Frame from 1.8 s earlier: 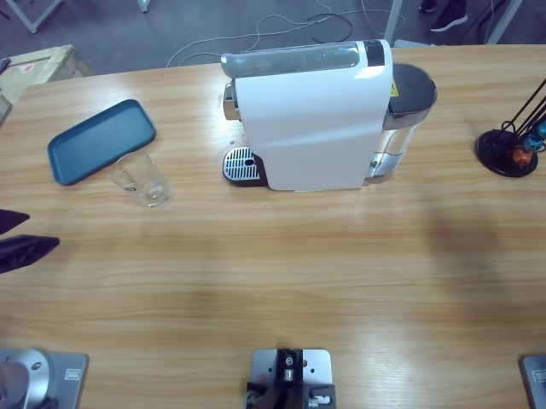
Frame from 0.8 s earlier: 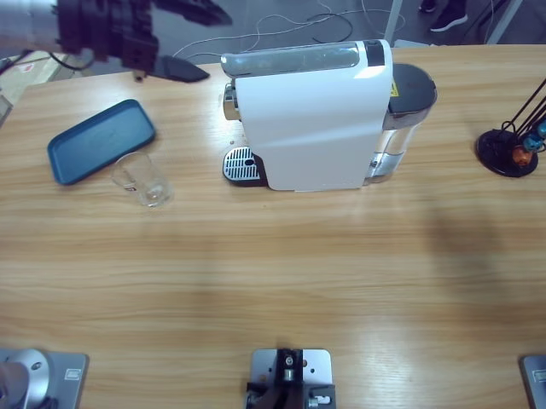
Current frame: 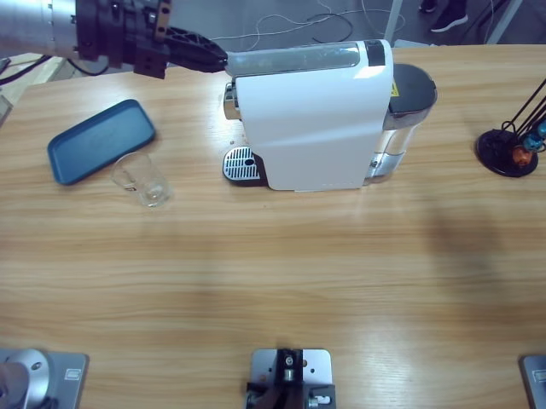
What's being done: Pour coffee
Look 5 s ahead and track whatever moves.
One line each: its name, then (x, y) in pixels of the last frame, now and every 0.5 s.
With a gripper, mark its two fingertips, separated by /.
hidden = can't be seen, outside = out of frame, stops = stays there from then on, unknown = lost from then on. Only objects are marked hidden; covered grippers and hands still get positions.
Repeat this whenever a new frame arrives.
silver coffee machine lever: (291, 59) (311, 48) (332, 37) (352, 26) stops
left gripper: (227, 57)/(226, 65) (175, 68)/(193, 84) (122, 78)/(161, 103) (70, 89)/(128, 123) (71, 97)/(130, 129) (75, 104)/(134, 134) (78, 106)/(137, 137) (80, 111)/(137, 141) (81, 113)/(138, 143) (84, 114)/(142, 143) (71, 118)/(129, 147)

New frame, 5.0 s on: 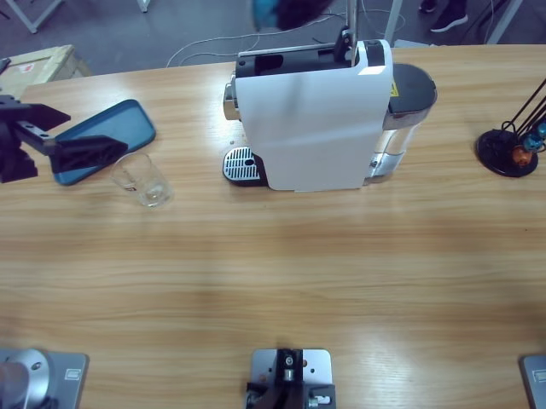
silver coffee machine lever: (352, 26) (352, 26) (352, 26) (352, 26) (352, 26) (352, 26) (352, 26) (342, 31) (320, 43) (298, 56) (290, 60)
blue coffee capsule: (270, 10) (239, 47) (251, 50) (263, 54) hidden hidden hidden hidden hidden hidden hidden
left gripper: (71, 118)/(129, 147) (71, 118)/(129, 147) (73, 119)/(130, 147) (75, 120)/(132, 148) (76, 120)/(134, 149) (77, 120)/(134, 149) (78, 117)/(135, 149) (77, 115)/(135, 149) (73, 115)/(131, 148) (69, 116)/(127, 147) (73, 141)/(121, 164)
right gripper: (278, 25)/(278, 3) (243, 61)/(245, 43) (256, 64)/(257, 45) (269, 66)/(270, 47) (266, 80)/(270, 42) (259, 73)/(264, 33) outside outside outside (275, 72)/(276, 51) (326, 94)/(366, 56)

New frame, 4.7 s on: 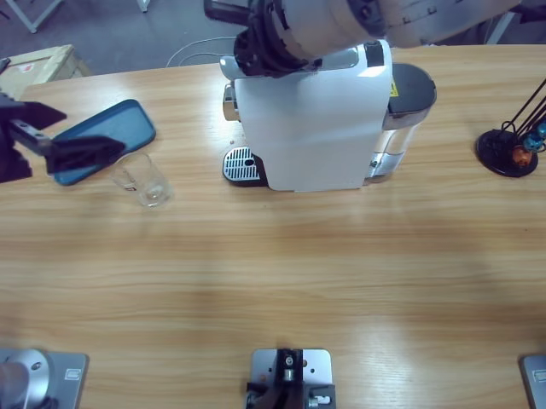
clear glass cup: (142, 180) (142, 180) (142, 180) (144, 178) (149, 171) (169, 154) (208, 145) (231, 146) stops
left gripper: (67, 116)/(125, 147) (77, 158)/(118, 176) (106, 163)/(157, 183) (127, 158)/(165, 174) (141, 149)/(175, 167) (166, 130)/(195, 162) (214, 121)/(229, 158) (239, 120)/(253, 158) (229, 117)/(253, 161) (165, 97)/(198, 138) (121, 100)/(163, 135)
right gripper: (275, 72)/(276, 51) (360, 109)/(427, 60) (410, 115)/(490, 63) (405, 129)/(483, 80) (413, 129)/(491, 82) (429, 118)/(508, 69) outside outside outside outside outside

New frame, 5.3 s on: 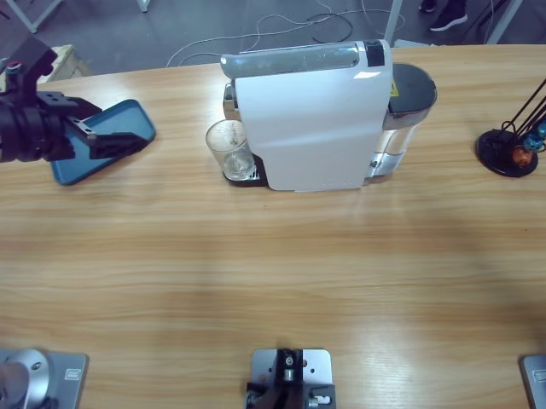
left gripper: (102, 111)/(149, 142) (110, 118)/(155, 147) (113, 122)/(159, 150) (115, 123)/(160, 151) (116, 126)/(161, 153) (119, 127)/(163, 155) (119, 124)/(163, 152) (115, 122)/(160, 150) (92, 122)/(138, 152) (39, 142)/(83, 170) (26, 168)/(65, 200)
right gripper: outside (376, 28)/(378, 23) (375, 35)/(377, 30) (371, 40)/(373, 35) (367, 32)/(369, 27) (363, 22)/(364, 17) outside (343, 32)/(344, 27) (379, 49)/(380, 44) (502, 161)/(503, 156) (519, 175)/(520, 171)

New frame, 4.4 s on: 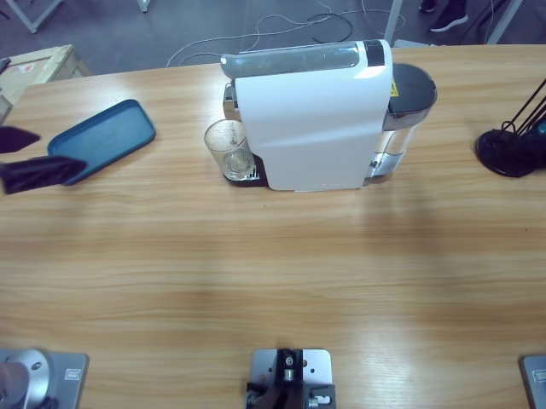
left gripper: (41, 137)/(87, 164) (29, 163)/(69, 194) (17, 189)/(50, 223) (15, 206)/(46, 242) (25, 196)/(56, 232) (35, 160)/(69, 194) (47, 132)/(85, 164) (65, 131)/(105, 161) (103, 135)/(139, 169) (169, 121)/(197, 161) (207, 118)/(228, 156)
right gripper: (498, 158)/(500, 153) (515, 172)/(517, 168) (532, 186)/(533, 183) (539, 192)/(540, 189) (538, 192)/(539, 190) (534, 194)/(535, 191) (531, 195)/(532, 191) (529, 196)/(530, 192) (525, 198)/(526, 194) (515, 200)/(516, 198) (508, 200)/(509, 197)

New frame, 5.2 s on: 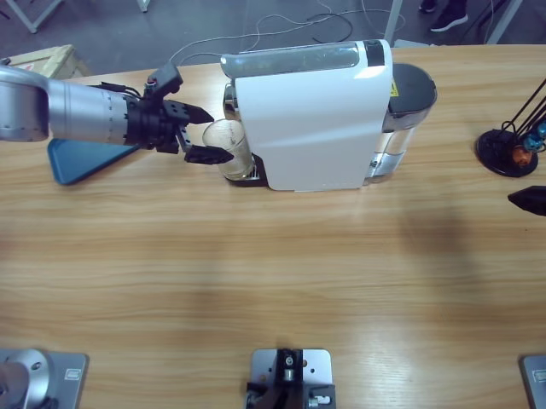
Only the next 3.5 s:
clear glass cup: (229, 149) (229, 149) (227, 153) (123, 120) (92, 117) (86, 123) stops
left gripper: (214, 120)/(234, 157) (222, 124)/(241, 160) (226, 132)/(242, 163) (119, 101)/(137, 116) (77, 101)/(102, 113) (59, 110)/(91, 124) (66, 131)/(106, 146) (89, 178)/(130, 203)

